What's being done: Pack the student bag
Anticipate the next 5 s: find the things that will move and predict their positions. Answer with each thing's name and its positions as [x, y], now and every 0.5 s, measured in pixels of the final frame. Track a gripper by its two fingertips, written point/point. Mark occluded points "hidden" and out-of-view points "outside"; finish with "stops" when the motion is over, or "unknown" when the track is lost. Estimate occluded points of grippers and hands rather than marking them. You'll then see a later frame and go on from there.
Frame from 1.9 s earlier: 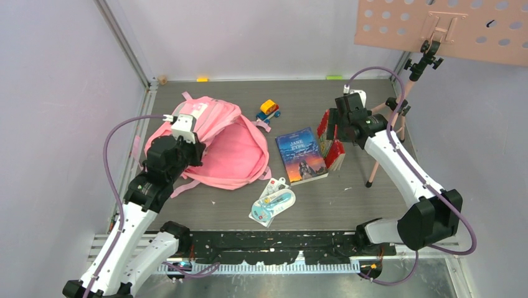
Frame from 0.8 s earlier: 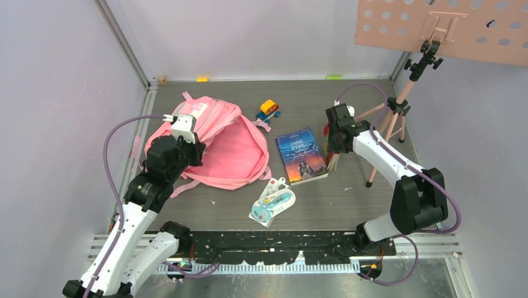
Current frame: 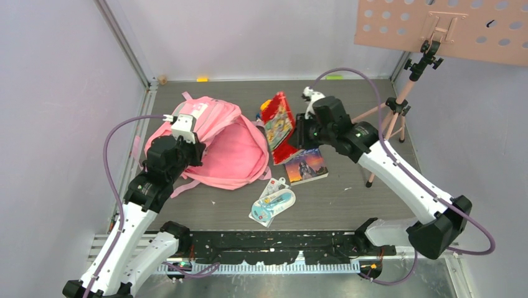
red book: [280, 128] [245, 153] [235, 150] [225, 148] [218, 145] [214, 142] [210, 140] [205, 138] hidden [193, 138] [193, 138]
robot's right gripper: [290, 142]/[295, 141] [254, 163]/[258, 163] [233, 154]/[236, 155] [218, 148]/[221, 150] [214, 143]/[217, 145] [204, 138]/[209, 141] [212, 138]/[223, 142] [213, 137]/[217, 138] [198, 138]/[202, 139] [208, 151]/[224, 149] [260, 144]/[280, 142]

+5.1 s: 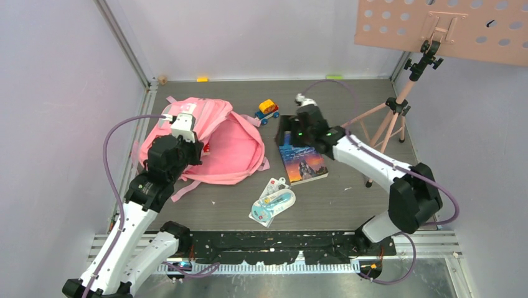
blue Jane Eyre book: [301, 156] [301, 156] [301, 156] [298, 154] [301, 151] [306, 143] [291, 133] [265, 126] [261, 125] [256, 127] [254, 149]
robot's left gripper: [200, 142]/[201, 142] [200, 142]/[201, 142] [200, 142]/[201, 142] [200, 142]/[202, 142] [200, 136]/[223, 142] [233, 139]/[247, 135] [261, 145]/[269, 135] [258, 147]/[263, 134] [257, 140]/[259, 129] [249, 139]/[250, 136] [243, 155]/[247, 154]
robot's right gripper: [276, 141]/[296, 141] [321, 160]/[341, 167] [311, 165]/[328, 173] [313, 168]/[319, 171] [313, 159]/[317, 161] [317, 143]/[321, 146] [305, 123]/[308, 125] [281, 120]/[284, 121] [277, 115]/[280, 117] [283, 125]/[287, 127] [286, 127]/[306, 125]

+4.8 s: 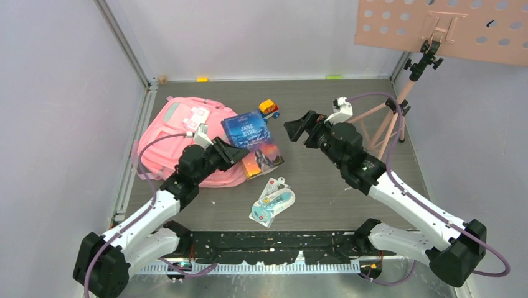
blue Jane Eyre book: [252, 144] [257, 156] [256, 143] [254, 130] [254, 125] [252, 124] [250, 127] [249, 132] stops
robot's left gripper: [244, 151]/[247, 149] [245, 163]/[248, 165] [243, 150]/[246, 153] [244, 140]/[246, 144] [245, 136]/[247, 140] [244, 129]/[246, 133] [239, 133]/[244, 140] [240, 133]/[253, 147] [250, 145]/[252, 148] [246, 151]/[249, 155] [248, 140]/[249, 145]
robot's right gripper: [286, 123]/[306, 128] [272, 140]/[287, 134] [266, 140]/[275, 136] [262, 136]/[265, 131] [259, 133]/[258, 124] [255, 127]/[254, 122] [261, 134]/[261, 132] [260, 139]/[262, 137] [262, 140]/[263, 138] [265, 135]/[271, 130] [263, 139]/[256, 130]

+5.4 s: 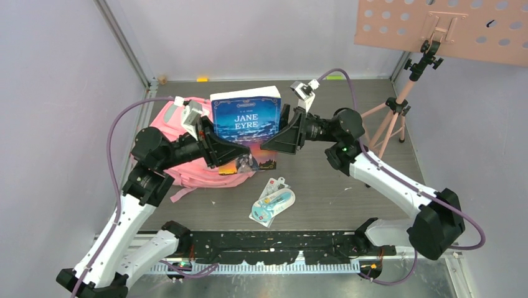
blue Jane Eyre book: [246, 130] [245, 132] [249, 133] [268, 137] [317, 146] [318, 148] [318, 149] [318, 150] [313, 148] [295, 146] [255, 149]
robot's left gripper: [246, 140]/[248, 146] [244, 142]/[247, 147] [247, 142]/[249, 147] [231, 132]/[248, 144] [240, 152]/[255, 163] [245, 161]/[255, 170] [243, 161]/[249, 166] [241, 157]/[245, 161] [241, 160]/[242, 160] [225, 138]/[226, 139] [214, 137]/[215, 138]
robot's right gripper: [261, 145]/[256, 138] [261, 141]/[261, 136] [255, 146]/[255, 143] [278, 140]/[282, 139] [316, 154]/[322, 155] [317, 155]/[323, 157] [316, 156]/[323, 158] [316, 156]/[322, 158] [314, 158]/[321, 160] [294, 150]/[298, 153] [253, 151]/[257, 154]

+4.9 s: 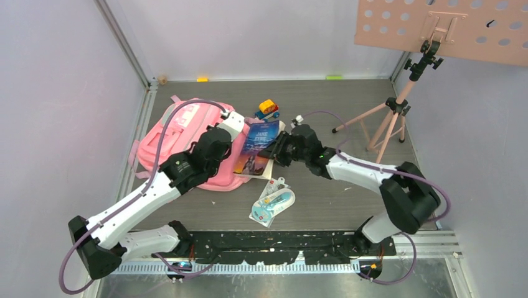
blue Jane Eyre book: [258, 150] [241, 143] [233, 142] hidden hidden hidden hidden hidden hidden hidden hidden
robot's left gripper: [215, 137]/[216, 137] [214, 139]/[215, 139] [216, 139]/[217, 140] [215, 139]/[215, 140] [214, 139]/[215, 140] [215, 139]/[216, 140] [216, 140]/[217, 140] [217, 140]/[218, 141] [218, 141]/[219, 141] [232, 145]/[232, 146] [249, 144]/[250, 144]
robot's right gripper: [259, 153]/[264, 157] [234, 146]/[237, 150] [222, 146]/[225, 150] [208, 140]/[211, 143] [202, 139]/[213, 145] [213, 142]/[224, 145] [210, 141]/[213, 141] [203, 138]/[210, 140] [228, 146]/[242, 146] [253, 159]/[270, 159] [270, 149]/[270, 149]

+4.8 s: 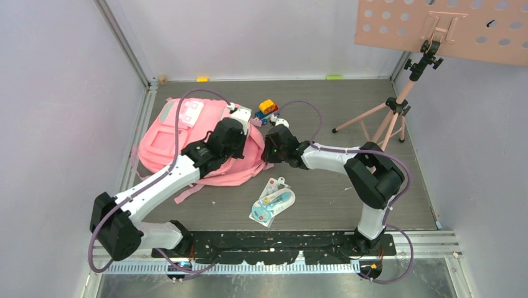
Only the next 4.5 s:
pink backpack: [202, 143] [213, 142] [213, 142] [214, 142] [214, 142] [214, 142] [214, 142] [212, 142] stops
robot's left gripper: [241, 144]/[242, 145] [259, 139]/[267, 142] [222, 131]/[247, 135] [175, 169]/[194, 155] [185, 170]/[194, 159] [186, 167]/[189, 164] [185, 167]/[188, 164] [181, 165]/[184, 162] [173, 163]/[176, 161] [174, 163]/[177, 161]
robot's right gripper: [264, 156]/[266, 156] [277, 141]/[278, 141] [280, 137]/[295, 138] [229, 182]/[242, 176] [212, 191]/[222, 184] [210, 187]/[214, 184] [214, 183]/[215, 183] [226, 184]/[226, 184] [244, 183]/[244, 182] [263, 169]/[263, 169]

